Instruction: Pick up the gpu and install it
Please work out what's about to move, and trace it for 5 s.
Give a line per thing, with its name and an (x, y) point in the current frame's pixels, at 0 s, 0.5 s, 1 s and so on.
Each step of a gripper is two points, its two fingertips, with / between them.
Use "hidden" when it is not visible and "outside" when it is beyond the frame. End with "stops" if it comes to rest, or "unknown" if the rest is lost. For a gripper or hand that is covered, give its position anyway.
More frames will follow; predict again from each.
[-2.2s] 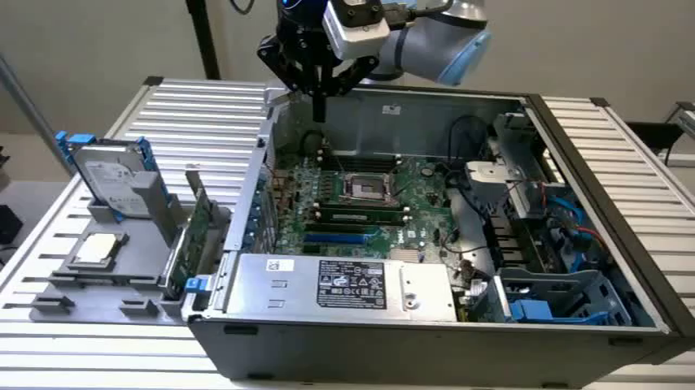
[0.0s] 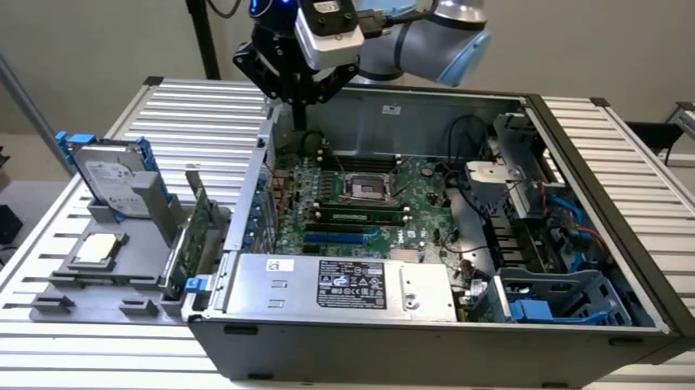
gripper: (302, 127)/(301, 127) (282, 131)/(282, 131) (262, 134)/(262, 133) (242, 136)/(242, 136) (222, 138)/(222, 138) (203, 141)/(202, 141) (183, 145)/(182, 145) (163, 148)/(163, 148) (153, 149)/(152, 149) stops

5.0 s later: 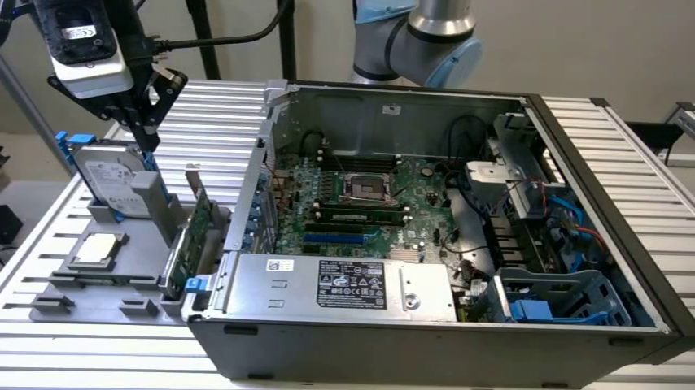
gripper: (153, 149)/(152, 149) (157, 150)/(148, 149) (166, 150)/(138, 148) (169, 151)/(136, 149) (170, 161)/(137, 158) (171, 170)/(138, 168) (175, 178)/(143, 176) (179, 186)/(147, 184) (181, 196)/(149, 194) (183, 204)/(150, 202) (185, 210)/(153, 208)

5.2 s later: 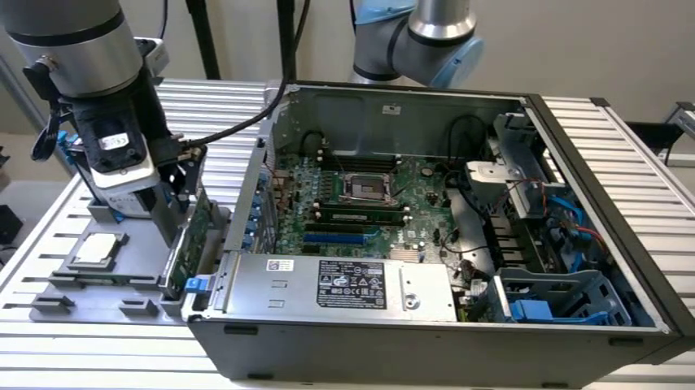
gripper: (186, 212)/(154, 209) (188, 216)/(157, 214) (190, 221)/(159, 219) (192, 225)/(162, 224) (194, 230)/(165, 228) (197, 235)/(168, 233) (198, 239)/(169, 237) (200, 242)/(172, 241) stops

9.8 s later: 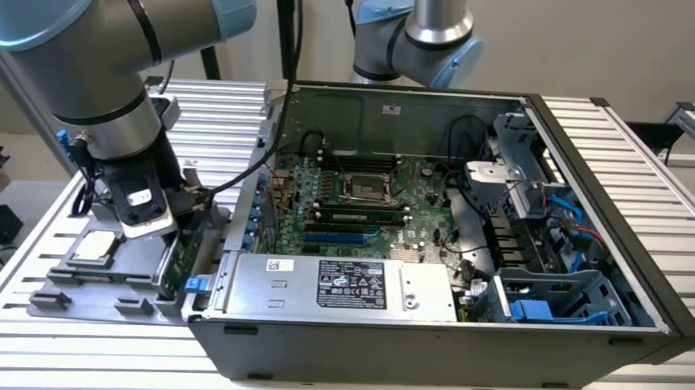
green graphics card: (184, 241) (181, 237) (178, 230) (174, 223) (170, 214) (167, 204) (166, 194) (168, 183) (178, 171) (191, 161) (207, 152)
gripper: (189, 243)/(176, 242) (187, 238)/(174, 238) (184, 231)/(171, 231) (179, 221)/(166, 220) (175, 209)/(162, 208) (173, 196)/(158, 196) (171, 183)/(156, 182) (176, 168)/(160, 167) (185, 152)/(168, 151) (200, 137)/(183, 136) (220, 128)/(202, 126)

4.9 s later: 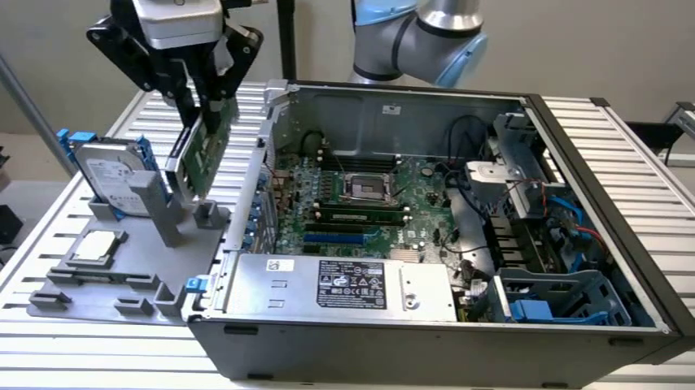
green graphics card: (203, 153) (224, 150) (244, 148) (264, 148) (280, 149) (296, 149) (312, 149) (327, 150) (341, 152) (357, 155) (364, 156)
gripper: (215, 129)/(198, 128) (238, 126)/(220, 125) (261, 127)/(244, 125) (282, 127)/(265, 126) (298, 127)/(281, 126) (312, 128)/(295, 127) (326, 130)/(309, 129) (339, 132)/(323, 131) (352, 135)/(336, 134) (365, 138)/(349, 137) (378, 140)/(362, 139)

